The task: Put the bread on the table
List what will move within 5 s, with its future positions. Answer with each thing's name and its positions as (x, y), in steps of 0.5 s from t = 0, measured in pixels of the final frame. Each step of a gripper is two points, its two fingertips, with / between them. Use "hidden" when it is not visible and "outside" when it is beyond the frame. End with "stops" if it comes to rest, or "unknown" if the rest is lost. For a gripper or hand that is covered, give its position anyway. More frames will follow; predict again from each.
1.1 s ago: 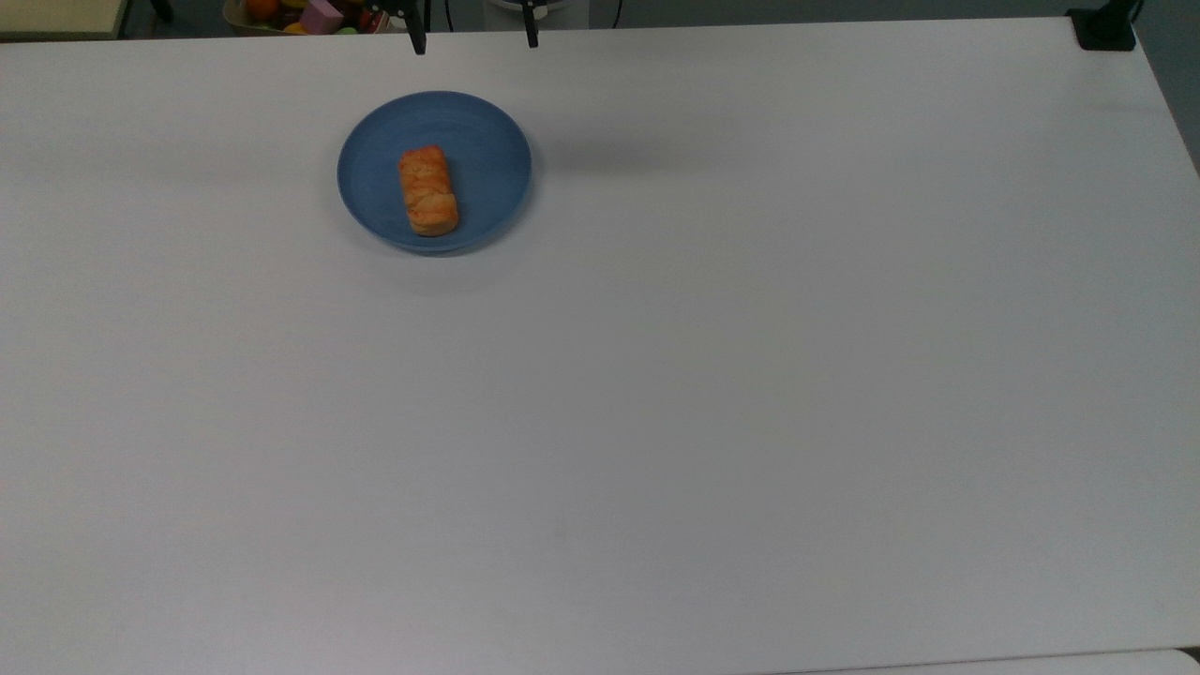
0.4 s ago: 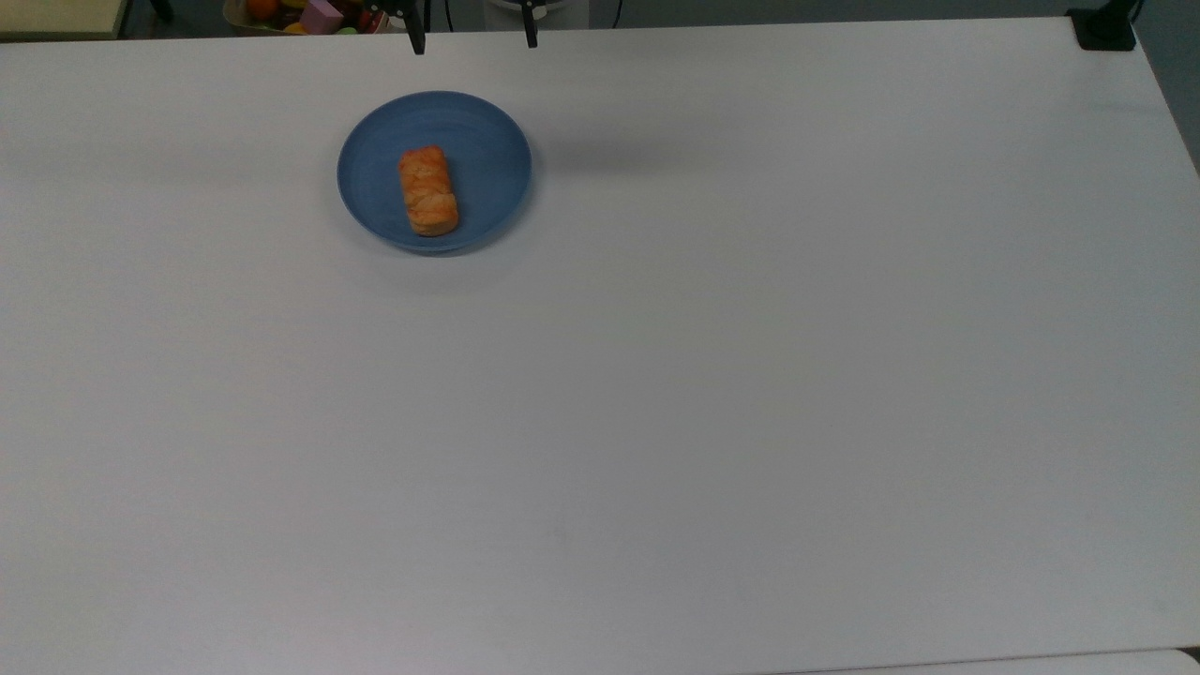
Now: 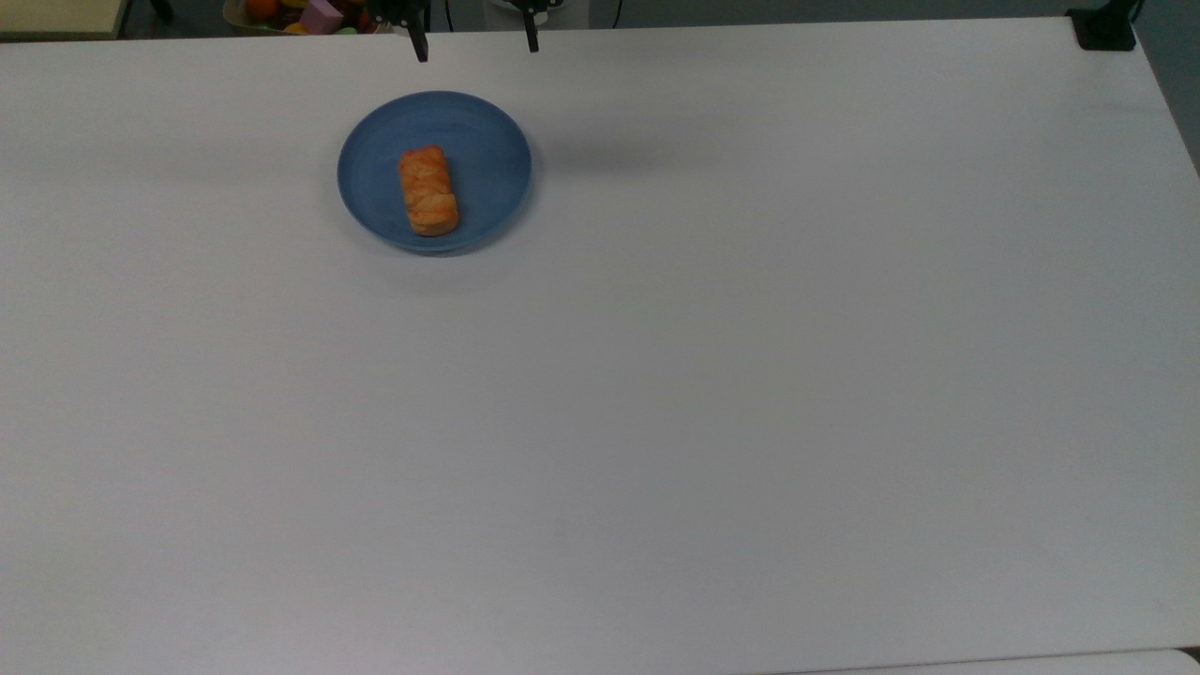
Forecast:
golden bread roll: (429, 191) (429, 191) (429, 191) (429, 191) (429, 191) (429, 191) (429, 191) (426, 191) (416, 185) (411, 163) (408, 138)
black two-finger gripper: (422, 60)/(534, 51) (419, 67)/(521, 56) (424, 62)/(521, 49) (411, 67)/(501, 58) (397, 100)/(483, 94) (371, 146)/(457, 142) (368, 177)/(450, 174) (383, 187)/(442, 186) (403, 179)/(428, 179) (397, 157)/(424, 157) (392, 128)/(421, 130)

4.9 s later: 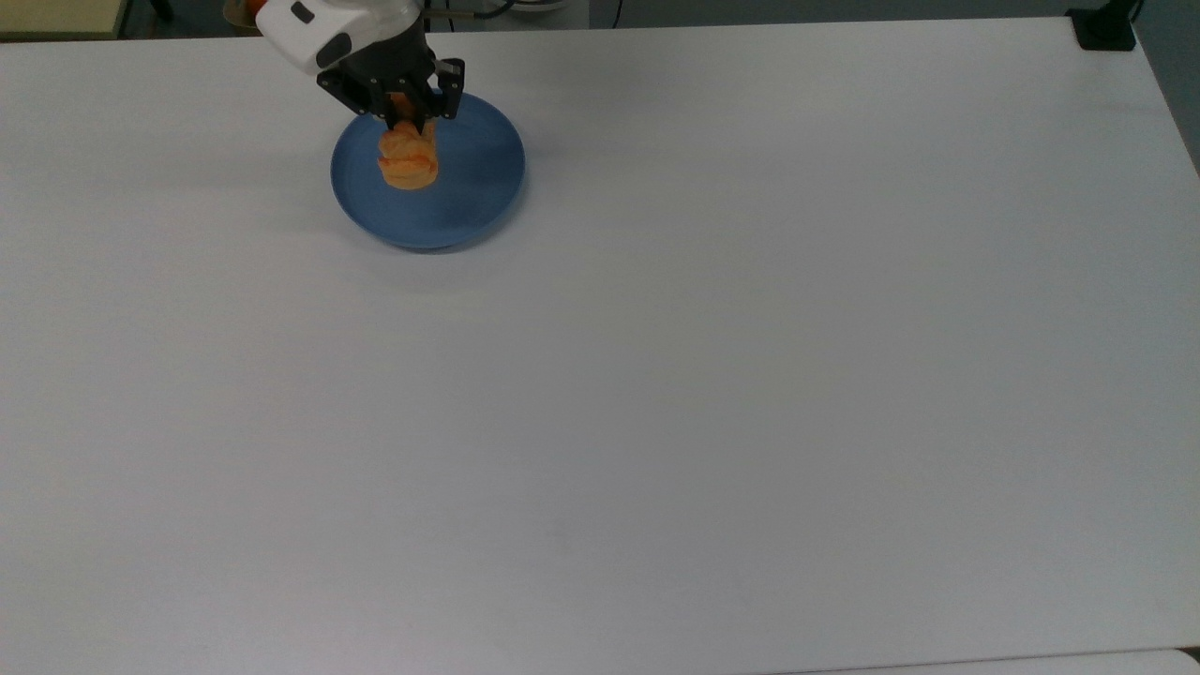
golden bread roll: (407, 139) (410, 146) (399, 245) (422, 391) (459, 465) (467, 478) stops
black two-finger gripper: (392, 129)/(420, 131) (393, 133)/(423, 137) (383, 232)/(414, 235) (403, 378)/(435, 381) (443, 452)/(473, 454) (441, 472)/(496, 469) (421, 461)/(525, 455) (393, 322)/(504, 322) (373, 105)/(488, 118) (371, 10)/(495, 19) (421, 25)/(534, 27)

